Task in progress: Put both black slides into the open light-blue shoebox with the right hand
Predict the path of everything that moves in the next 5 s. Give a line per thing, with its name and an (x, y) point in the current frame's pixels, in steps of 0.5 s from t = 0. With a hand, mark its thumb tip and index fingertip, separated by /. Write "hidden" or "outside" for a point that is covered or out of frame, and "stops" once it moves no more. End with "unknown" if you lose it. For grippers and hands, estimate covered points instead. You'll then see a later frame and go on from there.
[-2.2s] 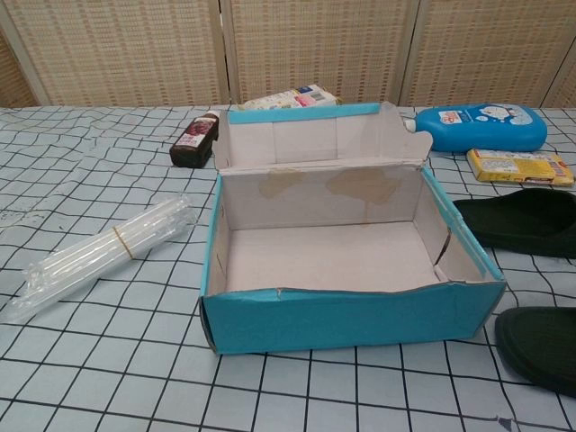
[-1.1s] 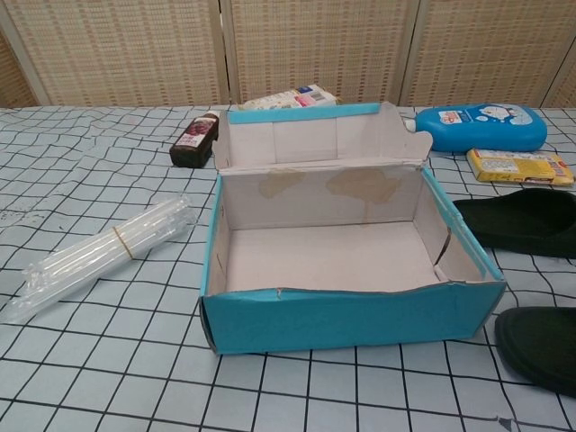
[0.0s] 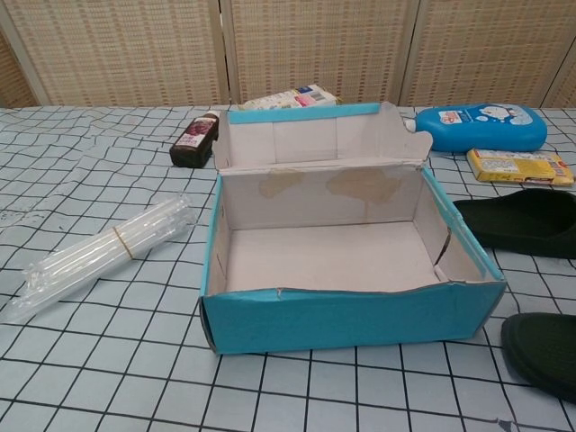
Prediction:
black slide sandal: (545, 353) (548, 296) (530, 230) (423, 199) (328, 220) (351, 241) (374, 271) (372, 279) (358, 274) stops
light-blue shoebox: (342, 239) (342, 239) (342, 239) (342, 239) (343, 239) (353, 241) (375, 245) (373, 245) (356, 241) stops
right robot hand: outside outside outside (517, 233)/(453, 136) (407, 245)/(361, 162) (419, 265)/(374, 192) (438, 289)/(389, 230) (440, 286)/(383, 213) (453, 258)/(390, 159) (548, 208)/(504, 112) (573, 236)/(552, 164)

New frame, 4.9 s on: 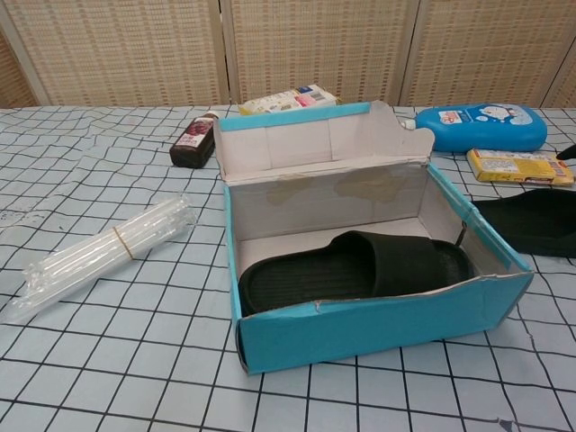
black slide sandal: (358, 274) (358, 274) (358, 274) (358, 274) (358, 274) (358, 274) (359, 273) (365, 281) (373, 294) (392, 291) (401, 284)
black slide sandal: (533, 222) (534, 217) (536, 206) (515, 148) (456, 99) (379, 143) (362, 184) (360, 205) (357, 226) (371, 240) (383, 238)
light-blue shoebox: (356, 241) (356, 241) (356, 241) (356, 241) (356, 241) (356, 241) (362, 242) (369, 244) (374, 248) (392, 245) (400, 239)
right robot hand: (574, 234)/(556, 158) (568, 238)/(541, 176) (562, 235)/(531, 185) (550, 184)/(527, 118) (486, 149)/(455, 56) (402, 188)/(369, 103) (386, 224)/(351, 147) (385, 241)/(351, 173) (381, 257)/(350, 202) (392, 273)/(362, 220) (402, 267)/(372, 222)

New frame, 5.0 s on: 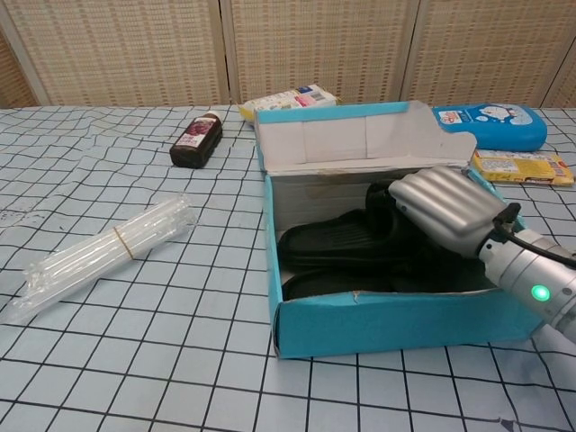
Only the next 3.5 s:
black slide sandal: (401, 284) (398, 278) (398, 278) (398, 277) (398, 274) stops
black slide sandal: (383, 238) (385, 219) (395, 216) (397, 219) (394, 221) (391, 219) (389, 216) (387, 213)
right robot hand: (402, 267)/(372, 222) (403, 244)/(368, 179) (415, 223)/(380, 126) (451, 193)/(442, 145) (449, 214)/(455, 188) (452, 228)/(456, 203) (459, 233)/(458, 202) (462, 231)/(458, 192)

